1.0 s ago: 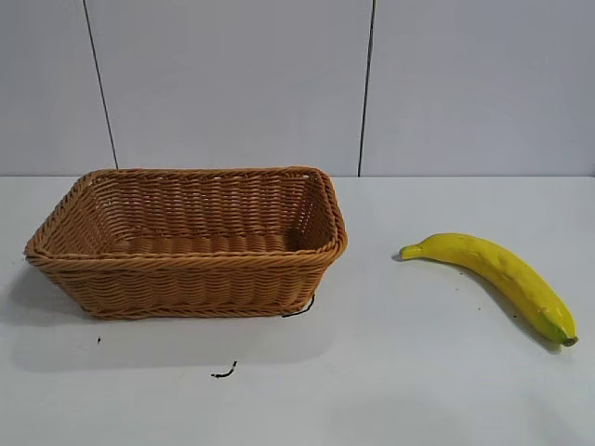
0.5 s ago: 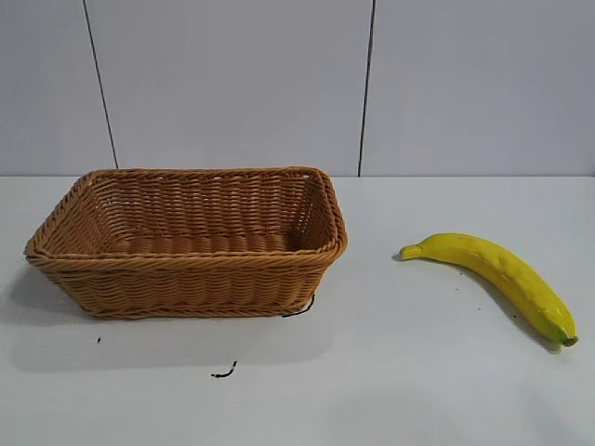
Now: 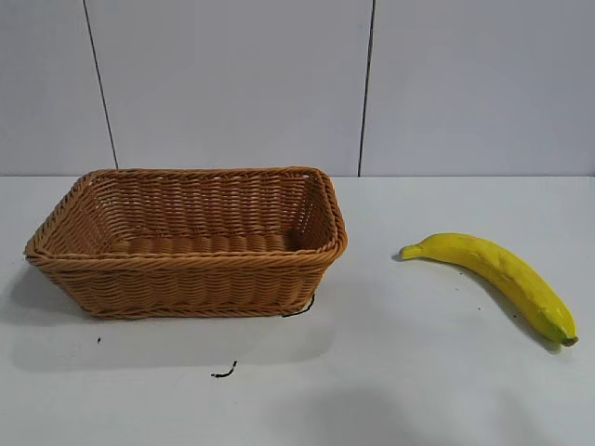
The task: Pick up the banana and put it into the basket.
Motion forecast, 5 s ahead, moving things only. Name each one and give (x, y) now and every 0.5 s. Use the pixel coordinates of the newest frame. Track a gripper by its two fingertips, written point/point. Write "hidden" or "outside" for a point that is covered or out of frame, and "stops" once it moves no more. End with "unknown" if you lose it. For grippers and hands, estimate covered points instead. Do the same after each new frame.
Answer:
yellow banana: (499, 277) (499, 277) (499, 277) (499, 277) (498, 278) (494, 280) (503, 218) (507, 113) (362, 65) (222, 128) (220, 163)
black robot gripper: outside outside outside (482, 256)/(557, 241) (476, 285)/(540, 270) (487, 297)/(531, 280) (496, 236)/(541, 219) (499, 134)/(546, 118) (356, 90)/(403, 70) (225, 152)/(264, 134) (223, 184)/(258, 165)

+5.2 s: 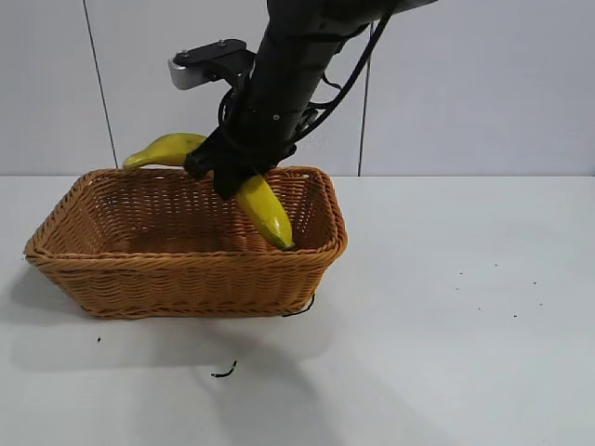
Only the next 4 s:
yellow banana: (222, 178) (203, 244) (200, 250) stops
black robot gripper: (224, 199)/(258, 179) (224, 170)/(288, 145) (342, 135)/(421, 124) (490, 139)/(568, 140) (520, 147)/(593, 148) outside outside outside outside

